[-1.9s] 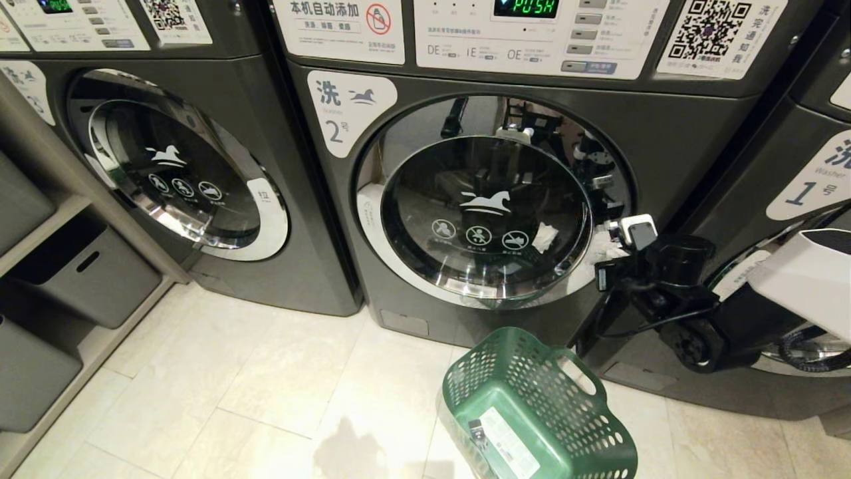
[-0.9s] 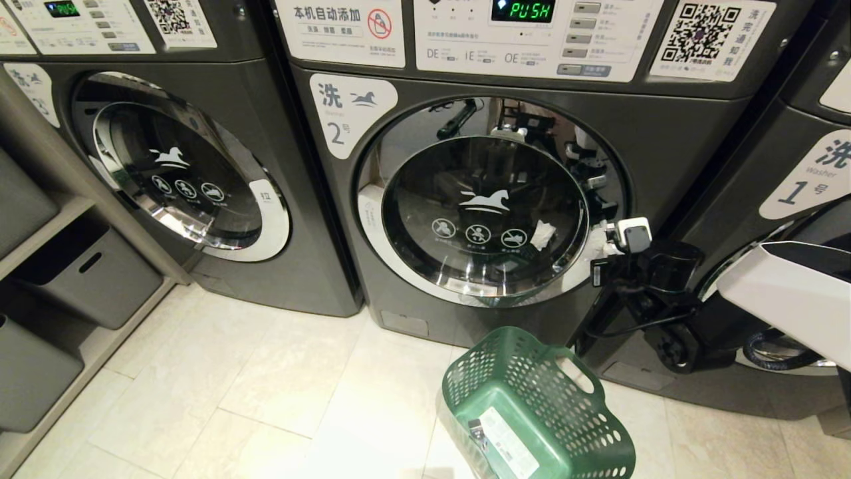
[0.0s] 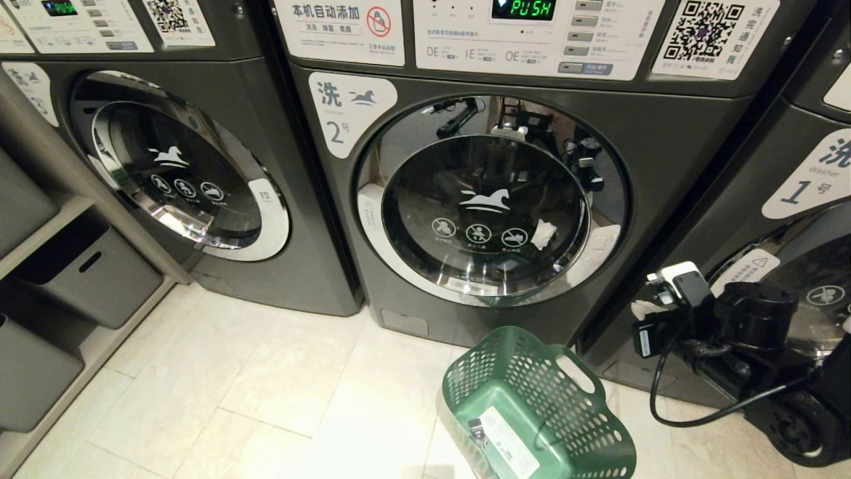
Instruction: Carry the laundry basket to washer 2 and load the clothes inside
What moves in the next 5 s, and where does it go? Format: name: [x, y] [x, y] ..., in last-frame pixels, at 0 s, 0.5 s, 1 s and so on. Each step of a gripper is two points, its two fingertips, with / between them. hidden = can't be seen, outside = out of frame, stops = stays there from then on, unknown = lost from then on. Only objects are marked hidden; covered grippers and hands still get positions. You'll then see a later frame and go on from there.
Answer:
robot's right gripper: [637, 304]/[639, 303] [674, 290]/[676, 289] [698, 291]/[701, 290] [713, 264]/[716, 264] [681, 158]/[683, 158] [597, 97]/[600, 97] [593, 13]/[595, 13] [575, 28]/[578, 28] stops

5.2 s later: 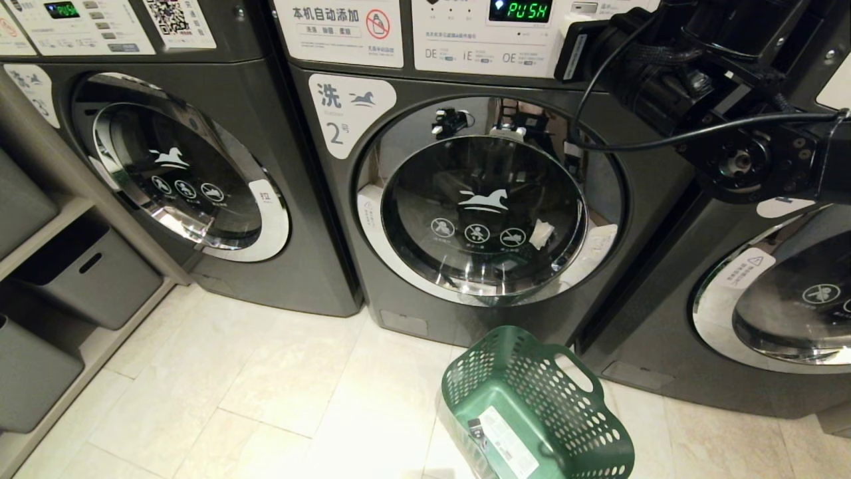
robot's right gripper: [580, 20]/[583, 20] [589, 28]/[592, 28] [600, 23]/[603, 23] [604, 59]/[607, 59] [588, 53]/[591, 53] [572, 75]/[574, 75] stops

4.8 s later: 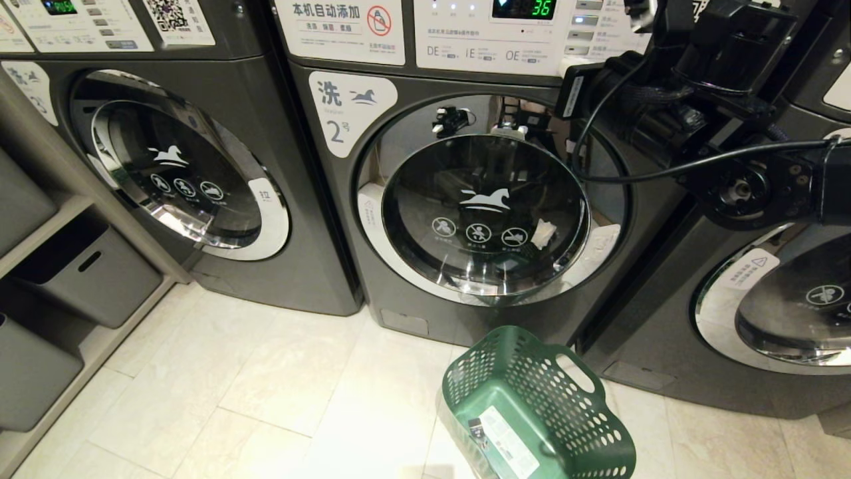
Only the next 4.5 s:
robot's right gripper: [571, 64]/[574, 64] [572, 71]/[575, 71] [581, 67]/[584, 67] [593, 71]/[596, 71] [596, 75]/[599, 75] [592, 117]/[594, 117] [671, 335]/[674, 334] outside outside outside

